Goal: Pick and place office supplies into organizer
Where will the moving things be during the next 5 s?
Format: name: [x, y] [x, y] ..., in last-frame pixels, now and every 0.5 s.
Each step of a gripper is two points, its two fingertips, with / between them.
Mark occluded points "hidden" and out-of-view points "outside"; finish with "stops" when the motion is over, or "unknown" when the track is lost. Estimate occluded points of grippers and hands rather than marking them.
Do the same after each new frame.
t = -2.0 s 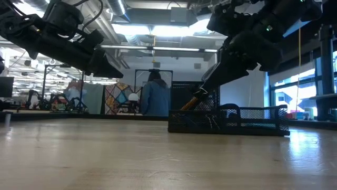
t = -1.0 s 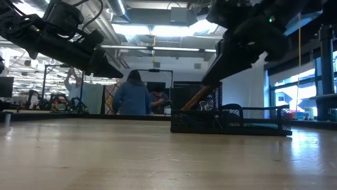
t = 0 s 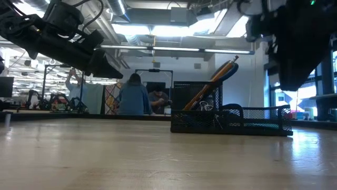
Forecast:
robot's right gripper: [291, 93]/[284, 92] [264, 69]/[261, 69] [234, 75]/[230, 74] [223, 102]/[218, 100] [219, 120]/[214, 118] [220, 127]/[215, 124] [217, 127]/[212, 125] [220, 133]/[215, 132] [219, 133]/[218, 132] [219, 132]/[218, 132] [214, 125]/[213, 125]

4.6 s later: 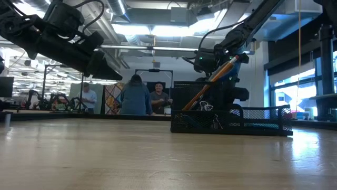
black pen: hidden hidden hidden hidden [189, 71] [184, 56] [179, 38] [173, 20] [174, 14] [174, 16] [174, 18]
robot's left gripper: [121, 79]/[122, 79] [121, 79]/[122, 79] [121, 79]/[122, 79] [121, 79]/[122, 79] [121, 79]/[122, 79] [122, 75]/[124, 75] [125, 63]/[127, 62] [132, 40]/[132, 38] [149, 36]/[149, 31] [164, 22]/[164, 13] [163, 8]/outside
robot's right gripper: [217, 130]/[216, 130] [214, 125]/[213, 125] [213, 124]/[212, 124] [210, 116]/[209, 116] [204, 86]/[204, 86] [193, 59]/[193, 60] [184, 40]/[184, 41] [178, 31]/[178, 32] [177, 23]/[177, 25] [177, 25]/[177, 27] [178, 27]/[177, 28]

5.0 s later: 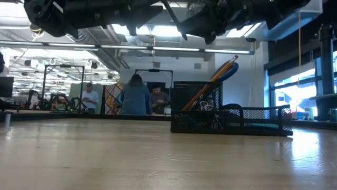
black pen: [174, 18] [172, 21] [170, 22] [170, 24] [170, 26] [173, 30] [183, 42] [195, 65] [194, 77] [192, 80] [198, 92]
robot's left gripper: [163, 8]/outside [168, 2]/outside [169, 5]/outside [169, 6]/[169, 4] [169, 8]/[169, 6] [180, 18]/[180, 16] [187, 28]/[188, 27] [204, 56]/[205, 55] [202, 71]/[202, 70] [198, 76]/[199, 75] [198, 75]/[199, 73]
robot's right gripper: [178, 27]/[177, 28] [174, 34]/[174, 36] [173, 30]/[173, 31] [173, 30]/[173, 31] [176, 36]/[175, 41] [198, 47]/[196, 55] [213, 59]/[214, 63] [219, 60]/[219, 64] stops

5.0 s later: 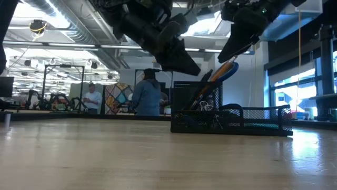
patterned square notepad: hidden hidden [261, 126] [261, 126] [261, 126] [241, 125] hidden hidden hidden hidden hidden
robot's left gripper: [198, 75]/[199, 73] [184, 41]/[185, 39] [167, 57]/[168, 55] [164, 61]/[166, 59] [164, 61]/[166, 59] [161, 66]/[163, 65] [161, 90]/[163, 90] [173, 101]/[175, 101] [174, 113]/[177, 113] [171, 123]/[174, 123] [170, 125]/[173, 126]
robot's right gripper: [219, 59]/[220, 62] [222, 62]/[226, 65] [241, 91]/[251, 91] [257, 117]/[269, 114] [255, 127]/[267, 125] [231, 128]/[243, 129] [209, 128]/[219, 129] [191, 125]/[201, 126] [186, 126]/[196, 128] [184, 125]/[194, 127] [185, 125]/[193, 125]

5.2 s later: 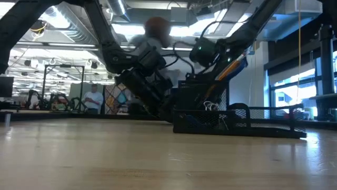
robot's right gripper: [189, 122]/[194, 122] [197, 116]/[196, 112] [200, 117]/[197, 113] [201, 128]/[195, 123] [191, 125]/[188, 119] [191, 125]/[188, 119] [184, 119]/[183, 114] [179, 131]/[179, 125] [183, 129]/[184, 123] [190, 130]/[190, 123] [191, 128]/[191, 120]

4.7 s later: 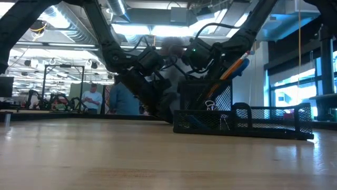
patterned square notepad: hidden hidden hidden hidden hidden [192, 100] [194, 78] [200, 54] [209, 37] [218, 20] [247, 52]
robot's left gripper: [169, 129]/[171, 129] [169, 129]/[170, 129] [169, 129]/[171, 129] [169, 129]/[171, 129] [169, 129]/[171, 129] [163, 123]/[166, 124] [143, 111]/[147, 112] [142, 108]/[145, 109] stops
robot's right gripper: [189, 130]/[189, 123] [192, 128]/[191, 120] [191, 127]/[190, 119] [190, 125]/[190, 121] [190, 123]/[190, 122] [193, 113]/[193, 113] [197, 83]/[197, 83] [197, 55]/[197, 55] [189, 22]/[189, 22] [219, 8]/[218, 9] [262, 58]/[261, 58]

